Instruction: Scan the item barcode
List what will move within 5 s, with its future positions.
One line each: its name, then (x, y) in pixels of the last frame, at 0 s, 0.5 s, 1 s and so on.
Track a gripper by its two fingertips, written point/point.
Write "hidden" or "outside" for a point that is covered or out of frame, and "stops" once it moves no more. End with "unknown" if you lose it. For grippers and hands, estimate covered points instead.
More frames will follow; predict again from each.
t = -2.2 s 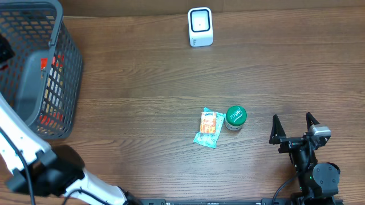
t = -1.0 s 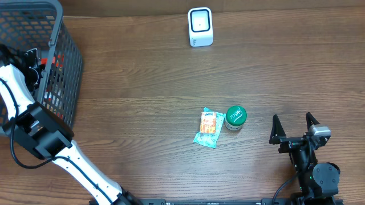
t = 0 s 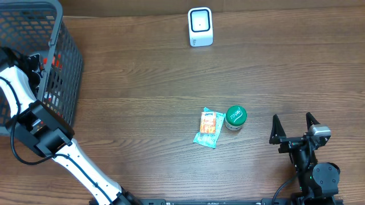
spaghetti pack with orange ends: (52, 91) (47, 87) (17, 60) (63, 66) (137, 85) (162, 107) (187, 128) (192, 133) stops
thin red sachet: hidden hidden (5, 54) (50, 56) (117, 61) hidden hidden hidden hidden (168, 124) (168, 124)
robot's left gripper: (44, 88)/(59, 83) (43, 82)/(48, 80) outside (62, 49)/(67, 47) (163, 85)/(167, 85) (183, 115)/(186, 115) (187, 119)/(193, 118) (178, 116)/(204, 114) (149, 101)/(177, 98) (100, 104)/(128, 95) (93, 106)/(121, 96)

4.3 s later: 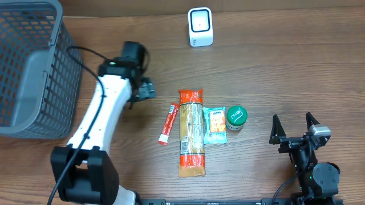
robot's left gripper: (114, 101)/(142, 95) (93, 106)/(121, 96) stops
robot's right gripper: (276, 116)/(306, 114) (276, 116)/(306, 114) (276, 116)/(306, 114) (276, 116)/(306, 114) (276, 116)/(306, 114) (276, 116)/(306, 114) (273, 117)/(301, 115) (294, 118)/(324, 116) (285, 107)/(316, 110) (273, 107)/(299, 110) (251, 101)/(280, 104)

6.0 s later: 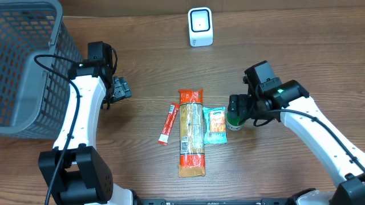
small jar with green lid: (236, 118) (236, 118) (236, 118) (236, 118) (236, 118) (236, 118) (240, 119) (247, 122) stops
robot's right gripper: (228, 111)/(253, 112) (223, 114)/(248, 115) (222, 114)/(248, 115) (222, 119)/(248, 119) (225, 121)/(249, 121) (224, 118)/(248, 121) (231, 121)/(251, 123) (239, 124)/(262, 124) (239, 117)/(256, 121) (237, 123)/(260, 120) (236, 122)/(261, 120)

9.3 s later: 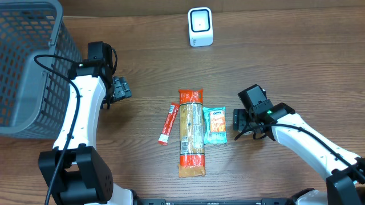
small jar with green lid: (248, 123) hidden hidden hidden (250, 126) (253, 115) (257, 98) (253, 75) (237, 40) (211, 17) (200, 10)
robot's right gripper: (236, 121)/(258, 121) (238, 123)/(258, 123) (238, 123)/(258, 124) (240, 125)/(258, 125) (241, 122)/(259, 122) (242, 123)/(260, 124) (247, 96)/(266, 98) (250, 71)/(271, 75) (220, 25)/(238, 26) (200, 9)/(217, 8) outside

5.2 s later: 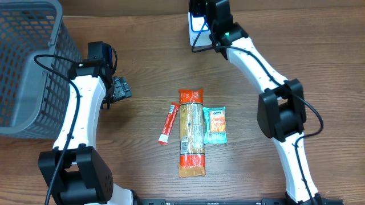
small jar with green lid: hidden (197, 7) (197, 7) hidden (295, 96) (291, 100) (292, 108) stops
robot's right gripper: outside (191, 5)/(207, 5) (192, 8)/(208, 7) outside/(286, 1) (283, 83)/(303, 87) (280, 98)/(299, 102) (275, 93)/(304, 100) (254, 96)/(279, 102) (237, 113)/(261, 116) (234, 113)/(257, 117) (234, 112)/(256, 117)

